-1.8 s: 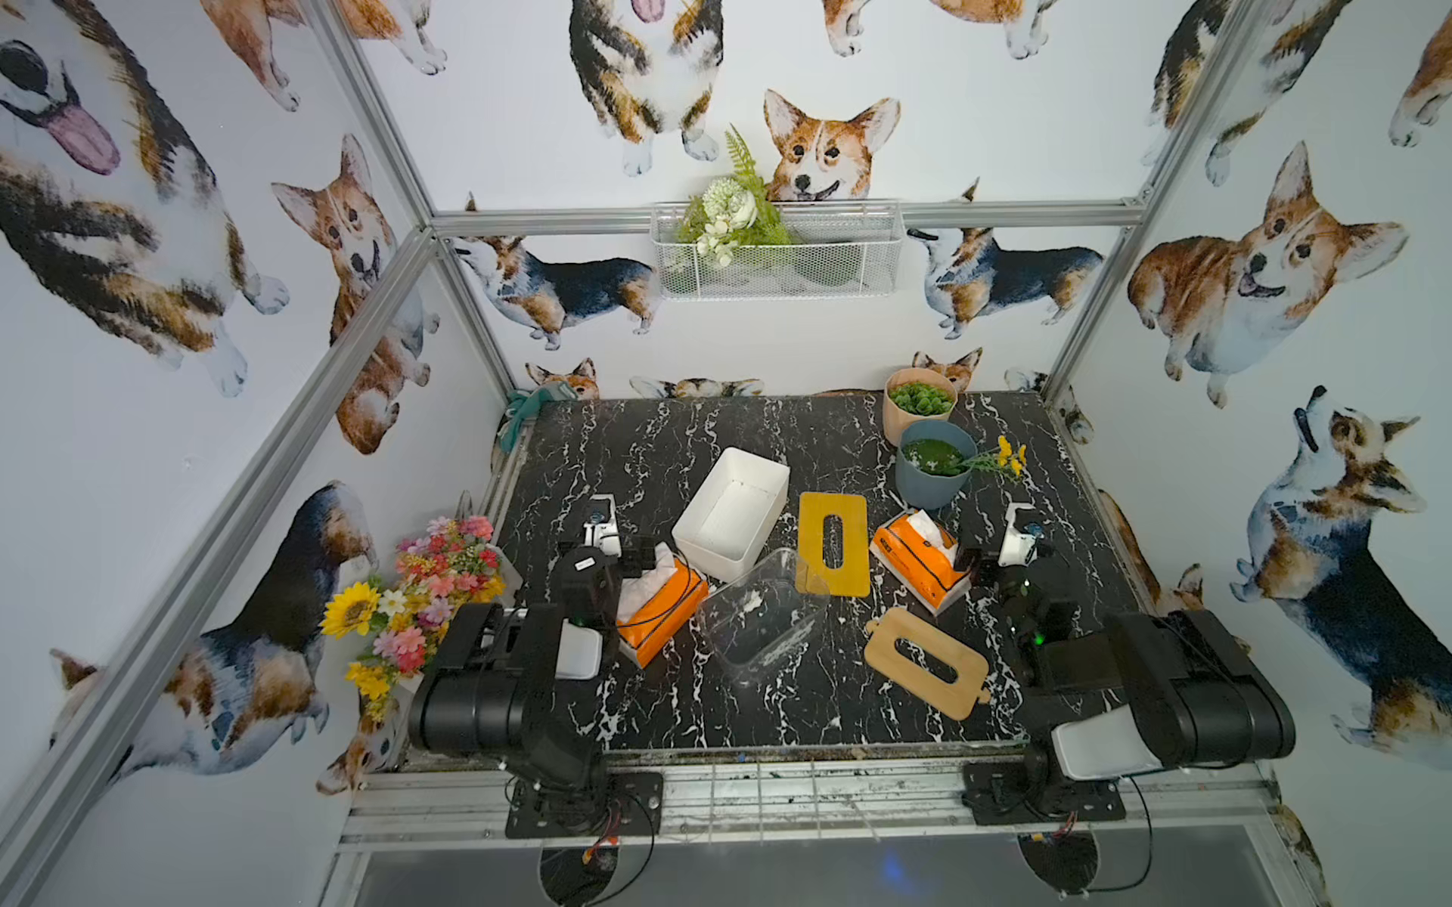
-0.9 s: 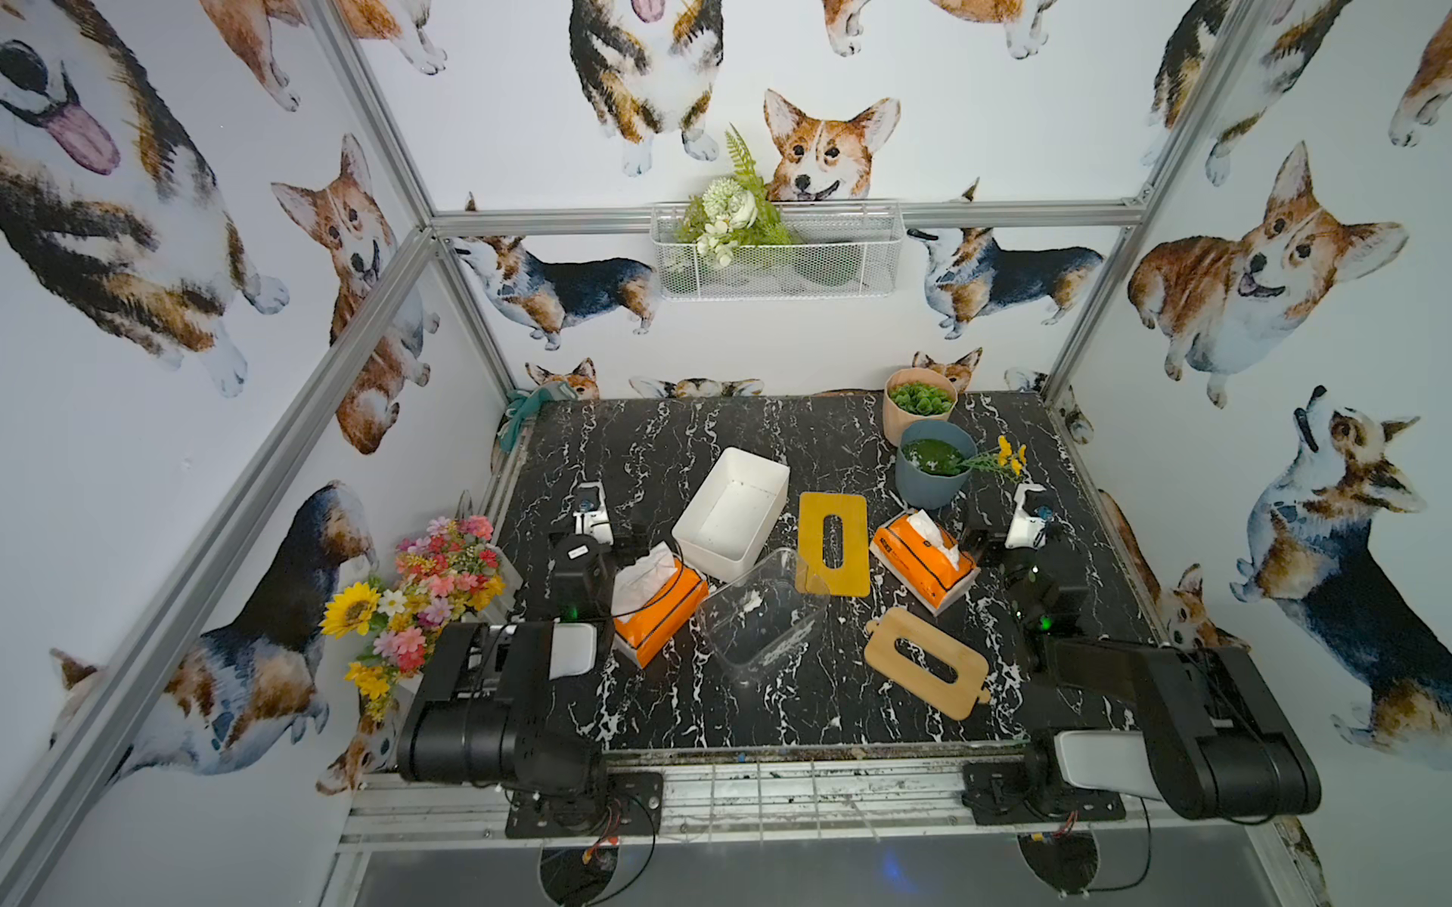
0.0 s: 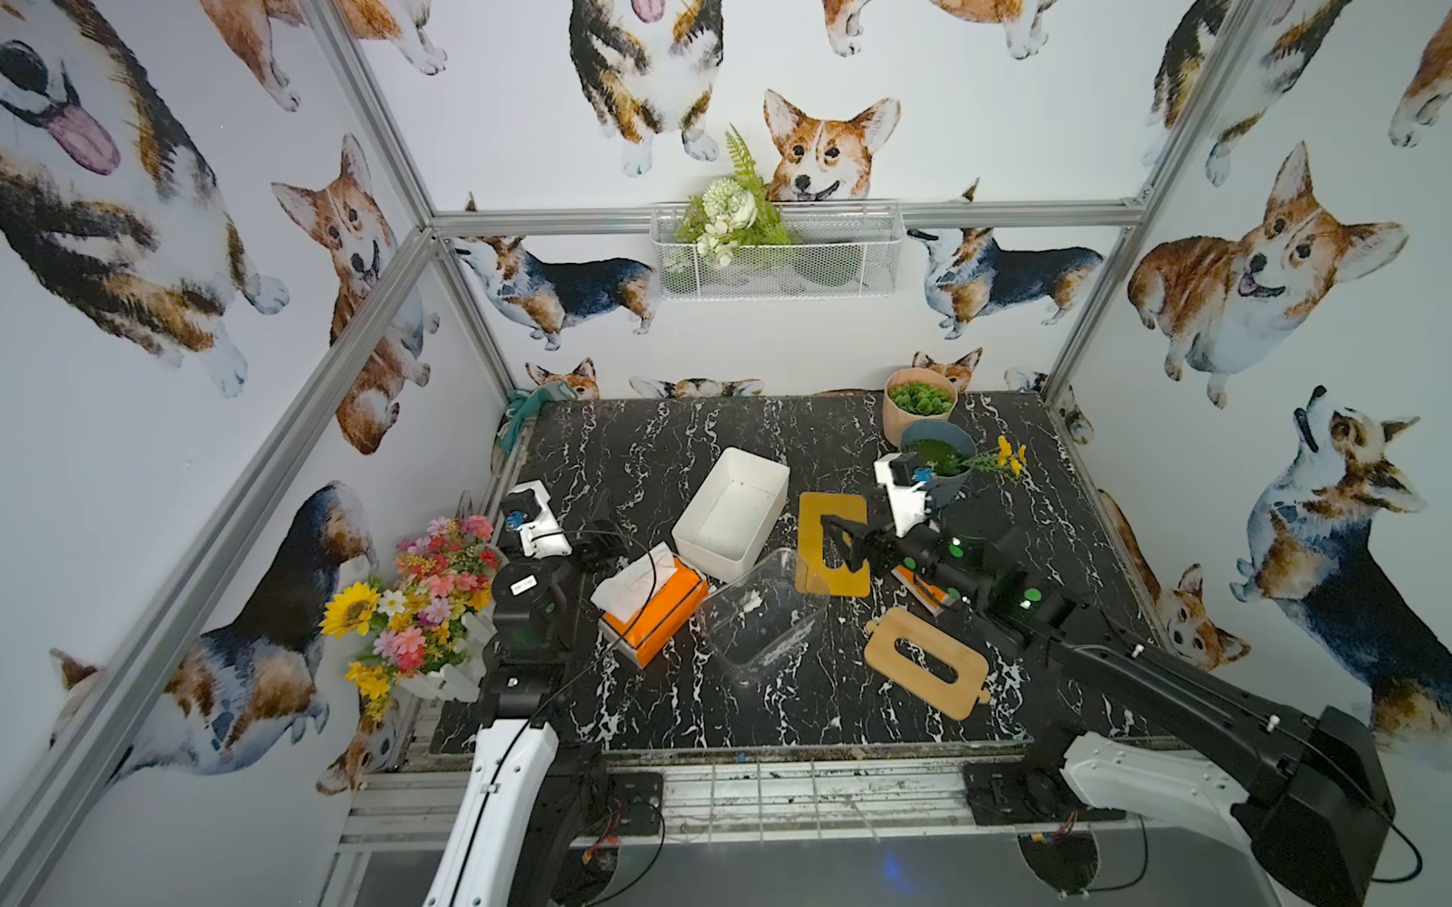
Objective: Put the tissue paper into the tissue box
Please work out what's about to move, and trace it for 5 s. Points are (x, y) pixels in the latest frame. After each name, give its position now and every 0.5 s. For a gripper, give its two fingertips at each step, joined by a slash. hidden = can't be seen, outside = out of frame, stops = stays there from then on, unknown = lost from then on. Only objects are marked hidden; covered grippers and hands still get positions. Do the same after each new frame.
clear plastic box: (762, 617) (762, 617) (762, 617) (762, 617) (796, 600) (796, 609) (761, 640) stops
robot's left gripper: (548, 510)/(610, 496) (585, 518)/(641, 506) (652, 514)/(701, 514) (648, 520)/(701, 530) (637, 520)/(693, 530) (639, 519)/(694, 529) (630, 522)/(687, 528) (638, 529)/(688, 535) (650, 558)/(686, 560) (665, 580)/(692, 580) (676, 589)/(685, 589)
robot's right gripper: (827, 516)/(866, 491) (771, 550)/(807, 529) (785, 562)/(810, 546) (794, 558)/(799, 555) (837, 542)/(839, 541) (841, 569)/(843, 569) (810, 595)/(814, 595) (829, 553)/(858, 550) (857, 562)/(885, 559) (852, 570)/(880, 565) (849, 573)/(878, 568)

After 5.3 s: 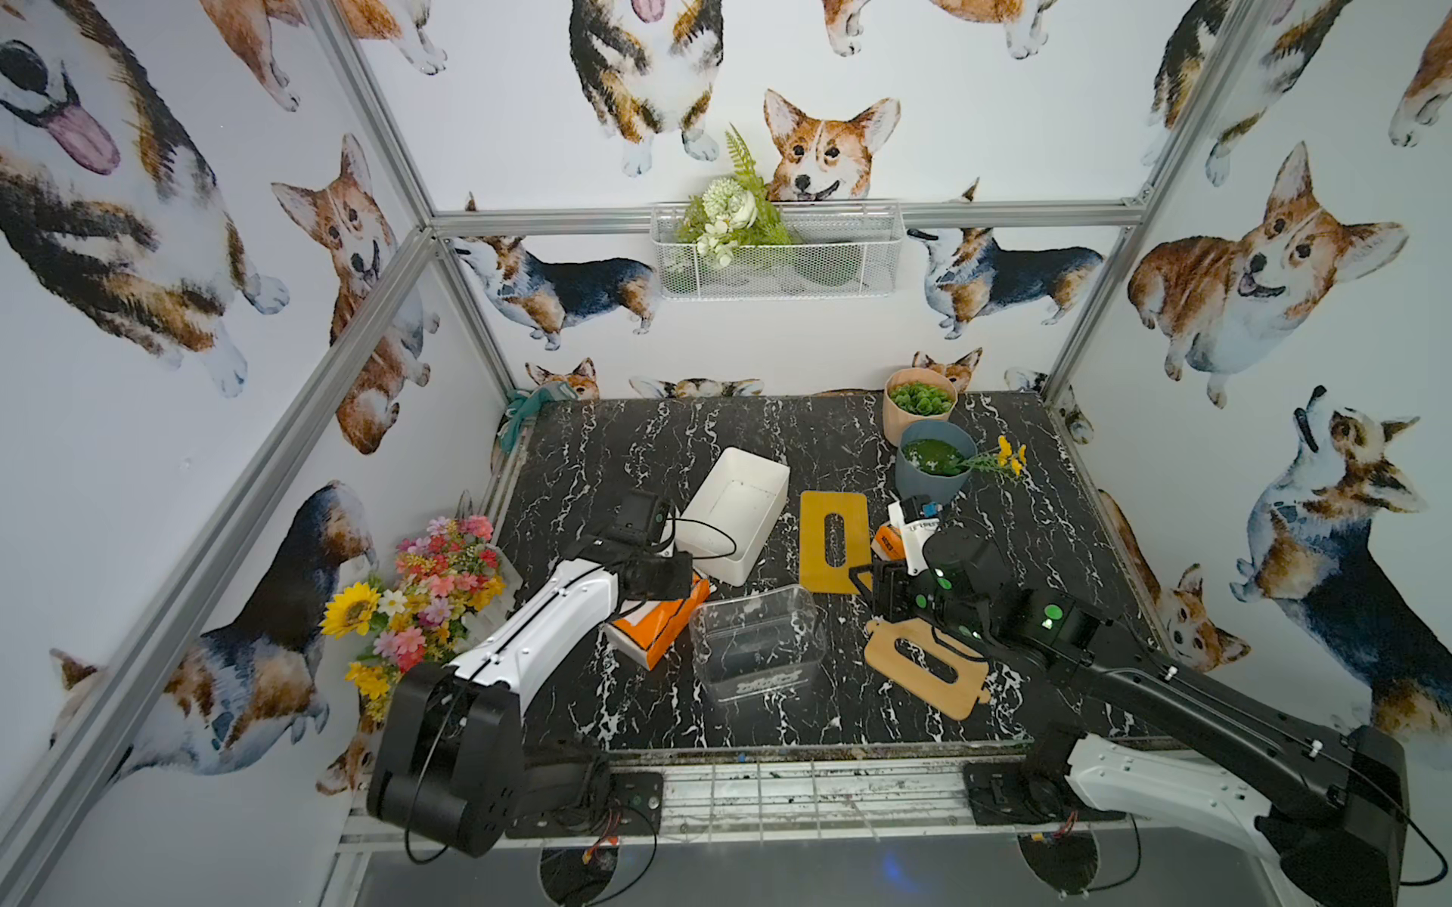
orange tissue pack: (658, 610) (662, 566) (709, 564) (777, 616) (766, 631) (760, 637) stops
robot's left gripper: (681, 585)/(682, 585) (665, 535)/(666, 535) (727, 535)/(729, 535) (794, 594)/(795, 595) (784, 620)/(785, 621) (768, 632)/(769, 633) (779, 611)/(793, 630) (725, 555)/(774, 607) (707, 549)/(760, 589) (689, 557)/(741, 584) (687, 557)/(739, 584)
robot's right gripper: (851, 572)/(880, 567) (856, 566)/(883, 561) (865, 550)/(891, 545) (873, 552)/(901, 547) (877, 561)/(905, 556) (877, 571)/(905, 566) (873, 590)/(909, 584) (864, 634)/(908, 627) (866, 651)/(910, 642) (864, 668)/(908, 659) (847, 623)/(884, 628)

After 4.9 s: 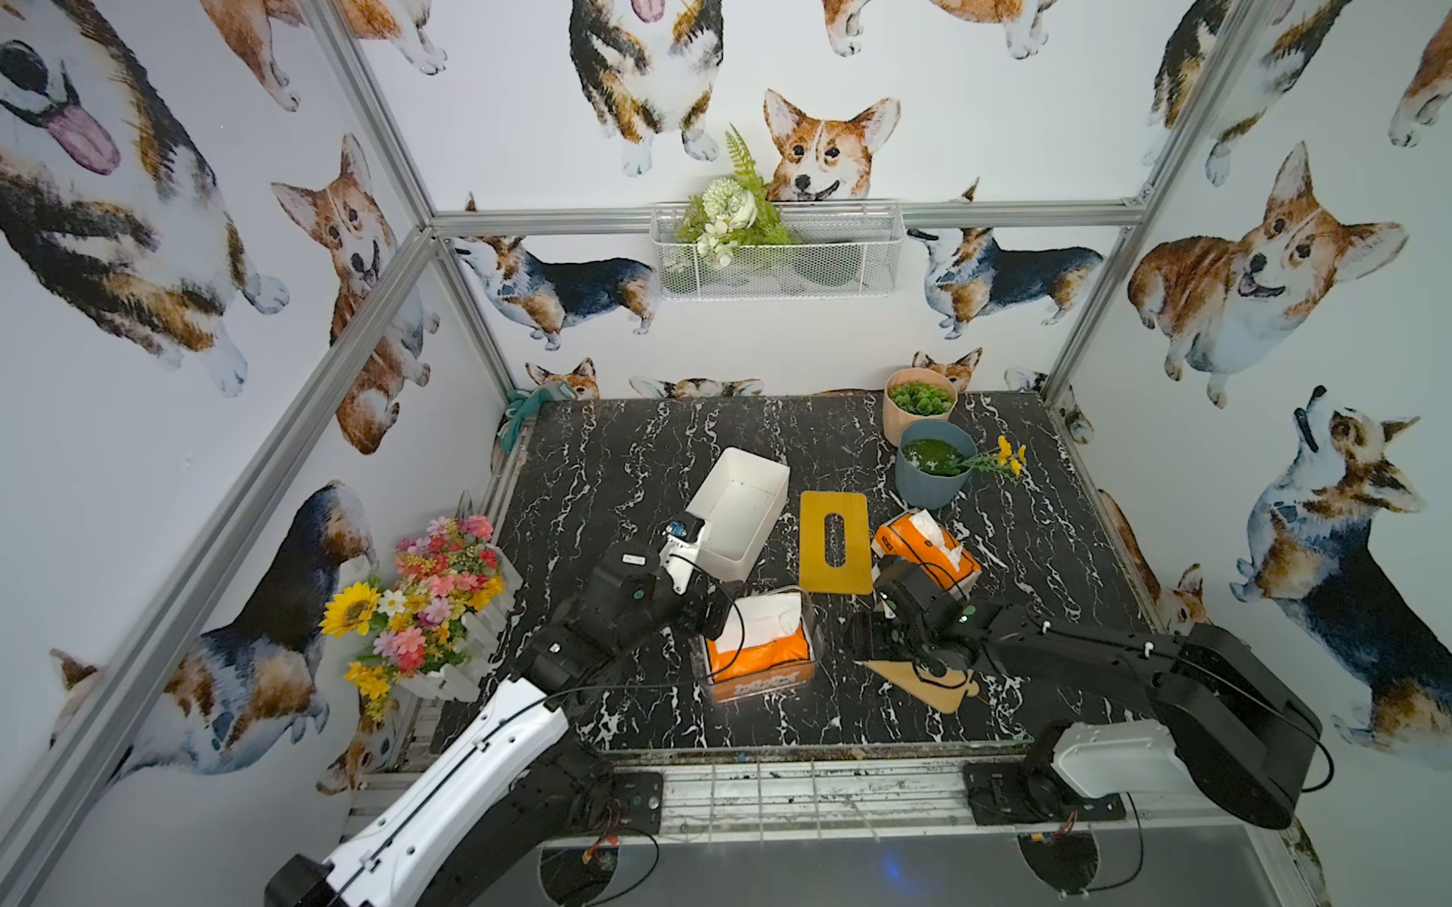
light wooden slotted lid: (917, 660) (914, 635) (914, 635) (914, 635) (914, 638) (913, 642) (912, 646) (892, 638) (844, 635) (821, 643) (802, 631)
robot's left gripper: (688, 558)/(739, 585) (687, 556)/(739, 583) (684, 556)/(736, 582) (673, 553)/(728, 577) (672, 553)/(727, 577) (672, 553)/(727, 577) (672, 554)/(727, 579) (683, 557)/(736, 582) (737, 556)/(776, 575) (774, 580)/(787, 584) (783, 582)/(785, 583)
robot's right gripper: (848, 639)/(887, 639) (889, 568)/(921, 587) (852, 561)/(889, 562) (851, 625)/(885, 611) (866, 633)/(899, 618) (867, 637)/(897, 625) (873, 631)/(888, 626) (862, 618)/(881, 610) (812, 627)/(828, 611) (783, 652)/(797, 631) (784, 647)/(798, 625)

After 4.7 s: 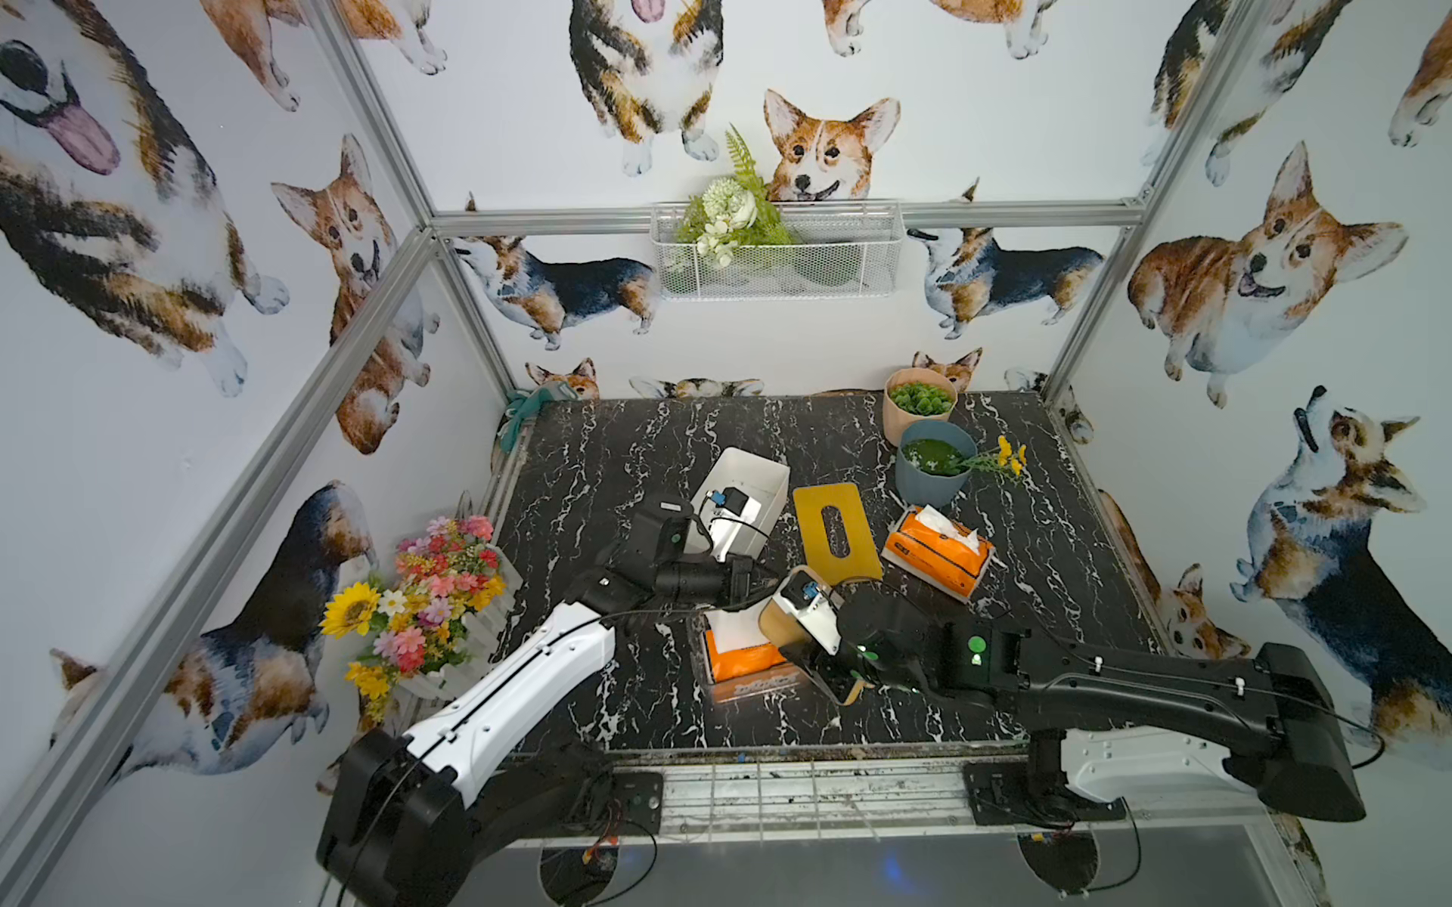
light wooden slotted lid: (812, 646) (795, 621) (774, 588) (760, 559) (766, 558) (770, 560) (765, 567) (754, 593) (746, 621) stops
robot's left gripper: (783, 583)/(784, 583) (774, 583)/(777, 583) (709, 553)/(711, 552) (699, 539)/(700, 537) (702, 536)/(703, 534) (708, 538)/(708, 536) (698, 546)/(711, 537) (667, 565)/(702, 554) (665, 592)/(700, 576) (664, 605)/(698, 586) (665, 610)/(698, 589)
robot's right gripper: (784, 649)/(797, 627) (781, 633)/(805, 599) (834, 580)/(863, 559) (850, 586)/(856, 590) (841, 591)/(833, 593) (831, 573)/(829, 574) (828, 570)/(827, 571) (802, 591)/(802, 592) (795, 609)/(795, 610) stops

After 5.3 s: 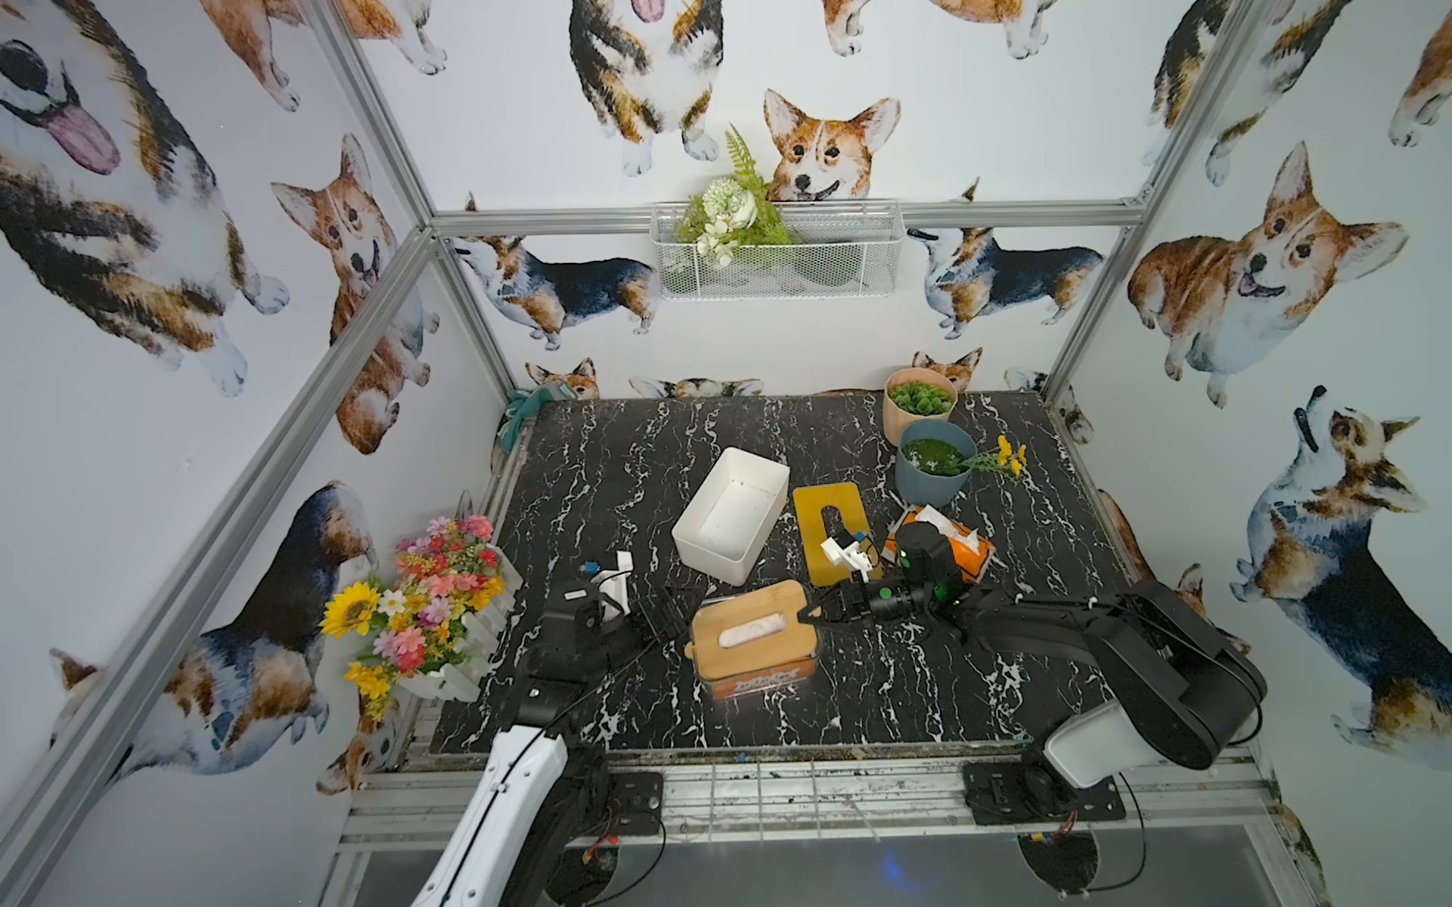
robot's left gripper: (668, 617)/(702, 596) (700, 629)/(731, 615) (707, 620)/(737, 612) (705, 620)/(735, 612) (689, 615)/(720, 606) (673, 619)/(704, 606) (666, 623)/(699, 606) (666, 616)/(703, 599) (668, 608)/(705, 593) (683, 609)/(711, 597) (695, 617)/(718, 604)

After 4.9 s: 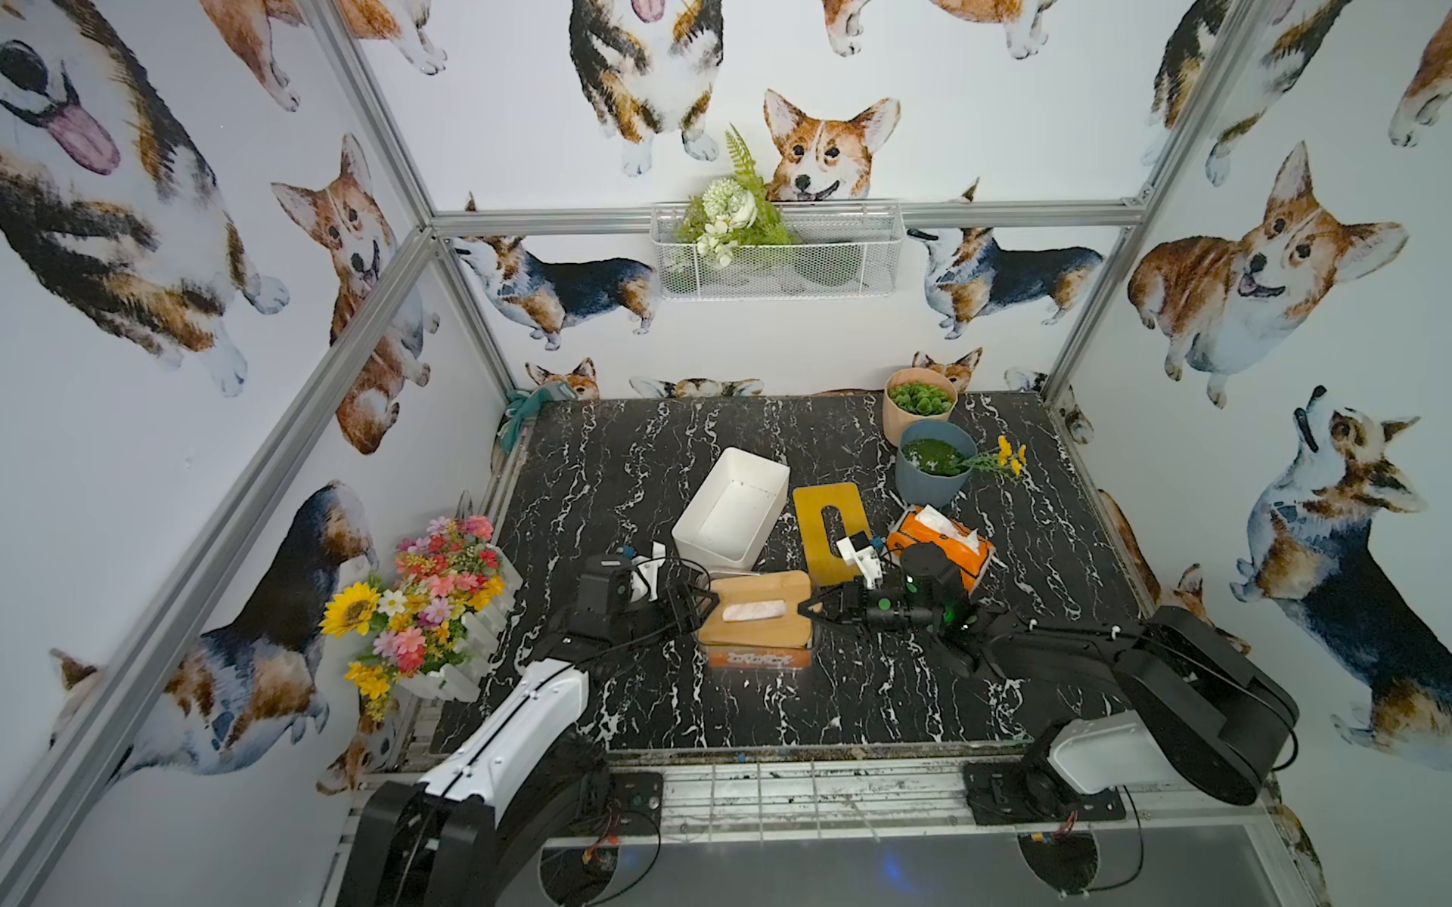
robot's left gripper: (691, 614)/(716, 602) (701, 614)/(714, 607) (697, 607)/(707, 601) (691, 607)/(700, 602) (688, 607)/(694, 604) (676, 610)/(681, 607) (673, 604)/(677, 601) (675, 599)/(680, 596) (671, 599)/(676, 596) (678, 598)/(682, 595) (680, 593)/(693, 586)
robot's right gripper: (800, 610)/(802, 612) (801, 611)/(802, 613) (800, 609)/(802, 611) (795, 608)/(799, 612) (792, 604)/(801, 610) (792, 601)/(803, 608) (790, 598)/(801, 605) (789, 591)/(803, 599) (787, 590)/(795, 597) (781, 589)/(784, 593) (783, 584)/(783, 585)

